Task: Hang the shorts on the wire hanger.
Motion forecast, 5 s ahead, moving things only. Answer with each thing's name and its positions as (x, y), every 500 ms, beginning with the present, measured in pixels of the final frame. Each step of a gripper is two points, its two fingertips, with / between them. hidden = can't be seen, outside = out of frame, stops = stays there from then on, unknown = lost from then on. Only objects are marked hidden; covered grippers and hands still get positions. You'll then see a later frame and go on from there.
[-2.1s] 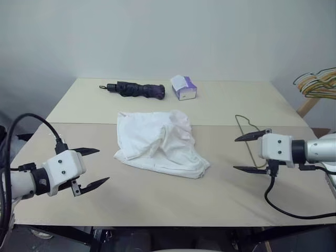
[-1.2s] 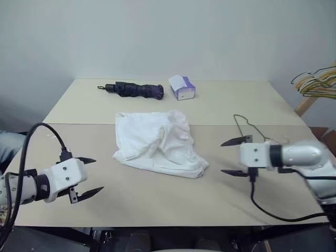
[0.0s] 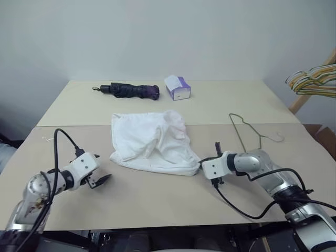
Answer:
white shorts: (153, 143) (153, 143) (153, 145) (149, 151) (146, 162) (147, 157) (146, 87) (148, 95) (148, 157) (146, 175) (145, 175)
green wire hanger: (251, 137) (251, 137) (250, 138) (249, 136) (248, 136) (250, 137) (250, 136) (236, 132) (243, 134) stops
left gripper: (100, 156)/(112, 174) (110, 149)/(120, 167) (118, 161)/(120, 163) (101, 178)/(103, 181) (89, 202)/(90, 205) (91, 181)/(93, 184) (94, 33)/(96, 36) (84, 90)/(84, 92) (85, 214)/(86, 217) (87, 224)/(86, 242) (113, 179)/(115, 208)
right gripper: (198, 162)/(200, 167) (198, 163)/(199, 167) (198, 164)/(199, 168) (201, 166)/(202, 170) (204, 174)/(205, 177) (206, 159)/(207, 162) (205, 59)/(205, 63) (209, 106)/(209, 109) (200, 164)/(201, 167) (202, 172)/(208, 184) (218, 158)/(217, 167)

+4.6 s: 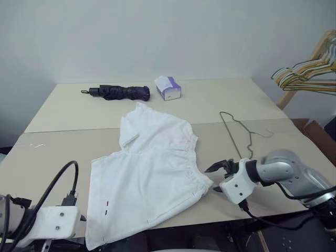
green wire hanger: (243, 134) (242, 134) (240, 134) (238, 133) (235, 131) (202, 98) (176, 94) (165, 91) (158, 88) (152, 76) (148, 72)
left gripper: (87, 219)/(85, 245) (120, 169)/(122, 199) (142, 141)/(146, 172) (144, 143)/(148, 174) (147, 129)/(158, 153) (161, 106)/(169, 110) (161, 96)/(164, 96) (155, 92)/(158, 92) (150, 89)/(152, 89) (140, 82)/(143, 84) (135, 80)/(138, 82)
right gripper: (204, 172)/(213, 188) (221, 154)/(219, 162) (232, 146)/(222, 149) (232, 149)/(227, 152) (230, 151)/(228, 153) (209, 134)/(207, 135) (193, 133)/(191, 135) (195, 131)/(188, 140) (201, 129)/(188, 145) (192, 136)/(187, 151) (180, 141)/(179, 151)

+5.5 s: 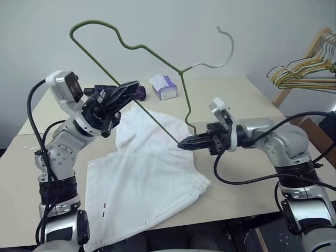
white shorts: (143, 176) (143, 176) (143, 176) (143, 176) (143, 176) (143, 176) (144, 176) (146, 174) (149, 169) (148, 168) (143, 173)
green wire hanger: (151, 74) (183, 75) (231, 152) (234, 163) (230, 165) (225, 167) (216, 158) (209, 149) (204, 133) (192, 119) (172, 125)
left gripper: (137, 81)/(140, 82) (148, 108)/(154, 118) (141, 139)/(150, 157) (144, 143)/(152, 162) (144, 144)/(152, 164) (144, 146)/(153, 166) (146, 147)/(154, 166) (147, 149)/(155, 168) (146, 147)/(155, 166) (135, 122)/(144, 146) (135, 116)/(135, 141)
right gripper: (178, 144)/(177, 146) (192, 142)/(191, 144) (242, 192)/(242, 194) (249, 201)/(248, 203) (247, 203)/(246, 205) (245, 205)/(245, 207) (236, 193)/(235, 195) (229, 183)/(228, 185) (222, 168)/(221, 170) (213, 151)/(212, 153) (201, 147)/(200, 149)

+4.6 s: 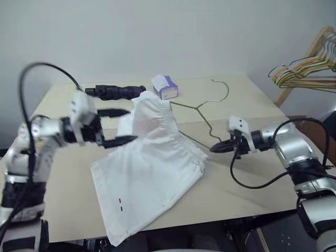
white shorts: (146, 169) (142, 174) (139, 176) (138, 176) (137, 176) (136, 176) (137, 174) (146, 170) (153, 168) (163, 161) (173, 153)
green wire hanger: (187, 118) (169, 127) (160, 131) (159, 131) (157, 126) (157, 122) (156, 122) (153, 126) (153, 127) (155, 126) (161, 120)
left gripper: (130, 112)/(138, 137) (136, 117)/(135, 142) (135, 123)/(136, 141) (133, 128)/(137, 136) (135, 127)/(137, 130) (135, 124)/(138, 126) (133, 123)/(136, 126) (130, 127)/(132, 129) (130, 128)/(133, 130) (132, 126)/(135, 128) (137, 121)/(139, 124)
right gripper: (210, 149)/(209, 151) (199, 147)/(198, 149) (194, 146)/(193, 149) (193, 141)/(191, 147) (207, 137)/(201, 150) (203, 149)/(195, 160) (193, 155)/(189, 160) (197, 147)/(196, 148) (204, 140)/(203, 142) (208, 128)/(206, 130) (197, 116)/(196, 118)

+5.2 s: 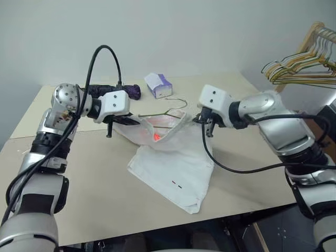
white shorts: (172, 153) (172, 154) (173, 154) (175, 152) (191, 151) (249, 149) (298, 144) (315, 150) stops
green wire hanger: (163, 120) (164, 120) (165, 121) (171, 117) (209, 112) (268, 117) hidden hidden hidden hidden hidden
left gripper: (138, 121)/(140, 124) (139, 121)/(142, 123) (141, 121)/(144, 123) (134, 99)/(142, 113) (125, 72)/(136, 98) (138, 96)/(150, 120) (144, 101)/(155, 126) (147, 102)/(157, 129) (147, 97)/(157, 127) (147, 91)/(157, 124) (144, 91)/(155, 123)
right gripper: (193, 118)/(192, 120) (193, 117)/(190, 129) (193, 120)/(186, 133) (193, 129)/(192, 131) (226, 131)/(225, 133) (291, 134)/(291, 137) (331, 121)/(333, 126) outside outside outside outside

